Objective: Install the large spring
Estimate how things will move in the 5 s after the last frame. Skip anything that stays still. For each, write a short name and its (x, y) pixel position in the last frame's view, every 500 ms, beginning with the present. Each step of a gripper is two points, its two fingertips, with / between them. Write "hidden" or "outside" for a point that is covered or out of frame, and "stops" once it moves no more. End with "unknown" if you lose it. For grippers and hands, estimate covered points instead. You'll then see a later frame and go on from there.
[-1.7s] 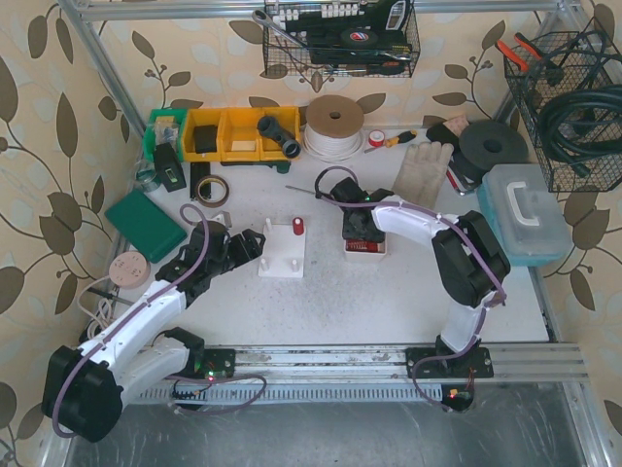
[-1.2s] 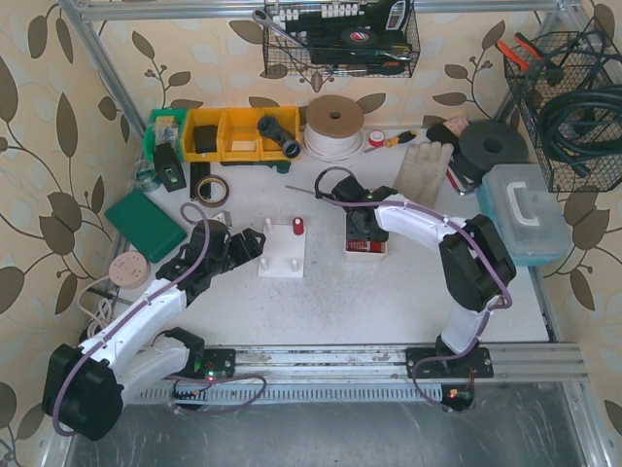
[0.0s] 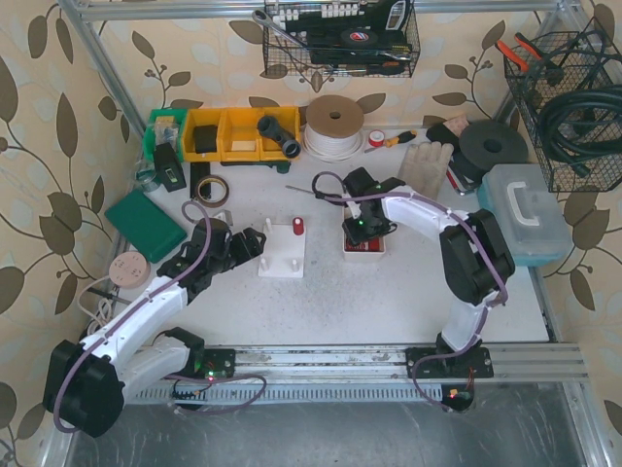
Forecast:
red spring: (355, 244) (354, 241) (357, 236) (358, 232) (356, 232) (353, 232) (352, 231) (345, 212) (343, 209) (342, 223) (334, 236)
red spring: (363, 250) (360, 251) (356, 251) (356, 251) (353, 251) (349, 250) (348, 250) (348, 250) (348, 250) (348, 250) hidden
robot's left gripper: (241, 249)/(264, 237) (241, 249)/(264, 237) (241, 249)/(264, 237) (241, 249)/(264, 237) (241, 249)/(265, 237) (241, 249)/(264, 237) (241, 249)/(264, 237) (254, 244)/(274, 233) (292, 206)/(302, 190) (315, 232)/(327, 218) (319, 238)/(333, 227)
robot's right gripper: (349, 242)/(368, 236) (349, 245)/(369, 233) (351, 234)/(370, 222) (347, 233)/(364, 223) (350, 241)/(364, 229) (348, 238)/(361, 227) (349, 233)/(356, 227) (343, 215)/(351, 212) (339, 220)/(345, 216) (340, 232)/(344, 222) (332, 246)/(334, 236)

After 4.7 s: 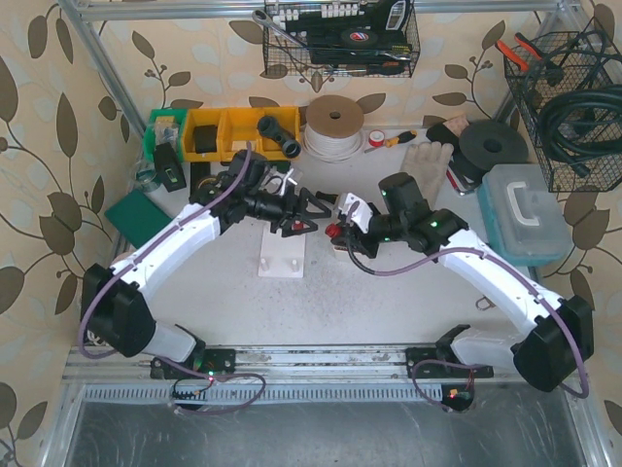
red spring: (335, 232) (333, 240) (332, 241) (331, 241) (329, 239) (306, 223) (286, 216) (269, 213) (265, 212) (267, 213) (268, 219)
robot's left gripper: (317, 228)/(331, 215) (322, 244)/(335, 234) (327, 244)/(336, 238) (327, 245)/(337, 238) (329, 243)/(336, 238) (303, 222)/(312, 218) (256, 215)/(268, 216) (254, 210)/(266, 211) (259, 210)/(269, 210) (262, 214)/(273, 213) (262, 214)/(273, 213)
robot's right gripper: (333, 240)/(336, 230) (331, 247)/(334, 236) (331, 247)/(334, 237) (330, 248)/(333, 238) (329, 249)/(333, 236) (342, 227)/(369, 199) (349, 221)/(381, 219) (343, 217)/(375, 218) stops

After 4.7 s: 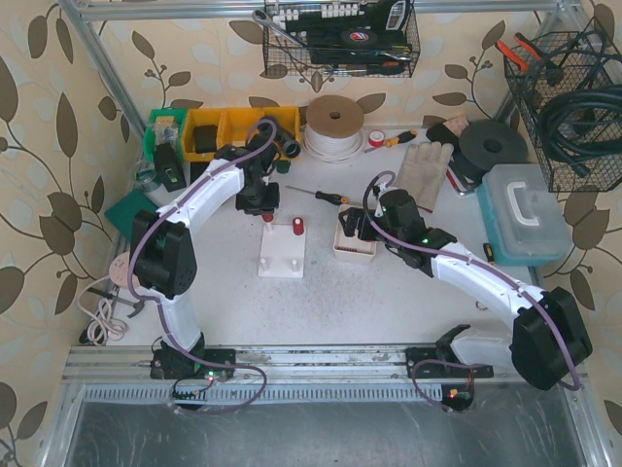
red spring: (267, 214) (268, 223) (271, 227) stops
red spring: hidden hidden hidden hidden (368, 232) hidden hidden (376, 233) (383, 233) hidden hidden
red spring: (348, 250) (348, 250) (348, 250) (348, 250) (348, 250) (348, 250) (349, 250) (358, 251) (361, 249) (356, 247) (356, 247)
robot's left gripper: (262, 214)/(273, 213) (262, 219)/(273, 219) (264, 229)/(275, 228) (269, 227)/(279, 226) (263, 222)/(289, 219) (239, 245)/(267, 240) (243, 237)/(270, 232) stops
robot's right gripper: (341, 215)/(373, 218) (341, 215)/(372, 218) (341, 215)/(372, 218) (341, 221)/(372, 223) (343, 219)/(371, 222) (349, 230)/(374, 234) (351, 232)/(373, 235) (364, 230)/(386, 231) (360, 230)/(386, 233) (353, 232)/(373, 233) (359, 228)/(382, 234)

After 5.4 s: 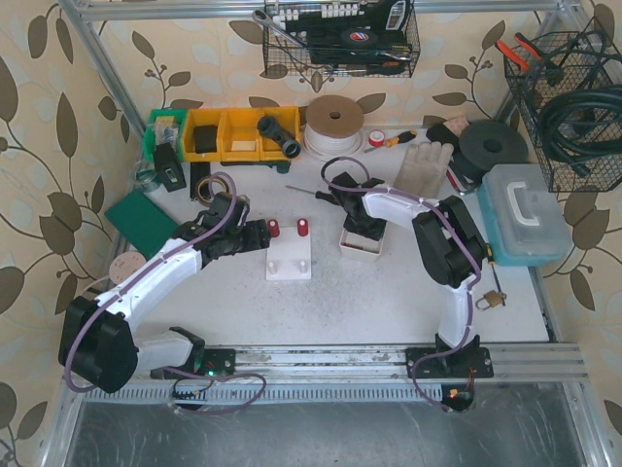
red spring: hidden hidden (342, 205) (327, 215) (323, 223) (322, 225) (321, 226) stops
robot's left gripper: (244, 240)/(270, 235) (246, 241)/(271, 235) (269, 213)/(286, 204) (297, 205)/(307, 191) (309, 223)/(322, 211) (308, 228)/(322, 217) (307, 228)/(323, 218) (305, 227)/(321, 219) (306, 226)/(322, 218) (312, 225)/(325, 217) (313, 226)/(325, 219)
robot's right gripper: (363, 229)/(378, 234) (363, 231)/(370, 231) (342, 212)/(349, 207) (326, 223)/(331, 215) (324, 232)/(328, 223) (323, 233)/(327, 224) stops

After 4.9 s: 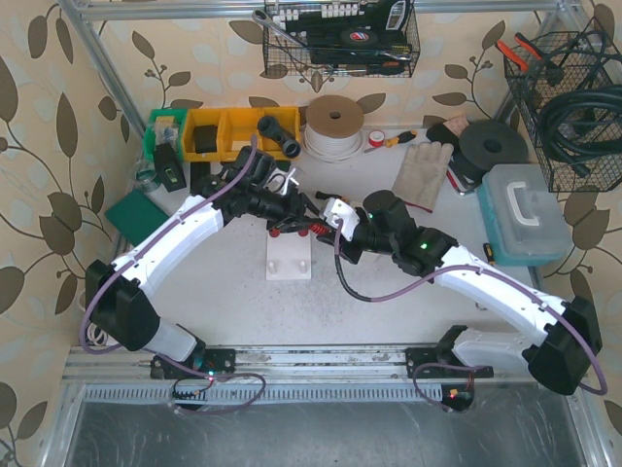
red spring: (319, 229) (318, 230) (317, 231) (317, 228) (303, 229) (267, 246) (252, 256) (252, 255) (253, 255) (265, 254) (271, 255)
robot's left gripper: (314, 225)/(324, 219) (310, 231)/(324, 223) (313, 229)/(321, 224) (313, 228)/(320, 224) (298, 223)/(306, 220) (256, 243)/(267, 242) (241, 254)/(252, 253) (245, 252)/(256, 251) (247, 252)/(257, 251) (259, 251)/(270, 250) (265, 252)/(275, 251)
robot's right gripper: (319, 236)/(324, 227) (319, 236)/(323, 227) (319, 237)/(323, 228) (318, 238)/(326, 221) (331, 223)/(362, 195) (345, 218)/(381, 213) (338, 230)/(371, 227) stops

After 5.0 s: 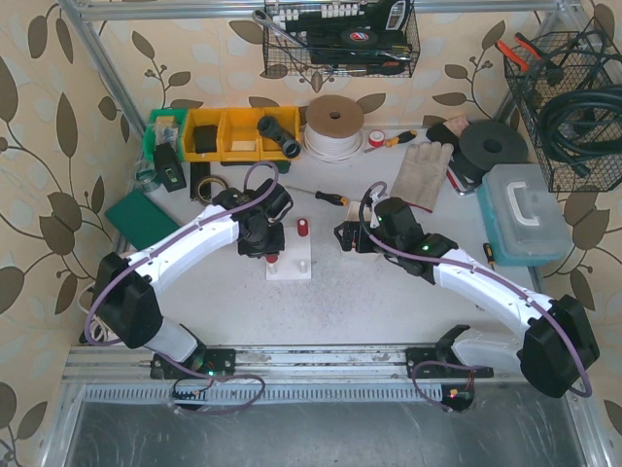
small white box: (363, 232) (363, 232) (363, 232) (363, 232) (363, 232) (363, 232) (363, 232) (363, 232) (364, 231) (366, 233) (370, 243)
red spring: (354, 247) (354, 247) (354, 247) (354, 247) (354, 247) (354, 247) (354, 247) (354, 247) (354, 247) (358, 246) (373, 247)
robot's left gripper: (265, 252)/(275, 251) (264, 259)/(274, 257) (265, 259)/(275, 257) (266, 263)/(276, 261) (269, 264)/(279, 263) (261, 265)/(287, 263) (250, 247)/(278, 242) (247, 246)/(275, 242) (250, 245)/(278, 240) stops
robot's right gripper: (336, 230)/(368, 230) (336, 230)/(367, 229) (336, 230)/(367, 229) (335, 230)/(367, 229) (335, 229)/(366, 228) (334, 230)/(366, 229) (339, 223)/(369, 224) (352, 235)/(375, 234) (373, 214)/(398, 220) (385, 231)/(387, 232) (381, 234)/(382, 233)

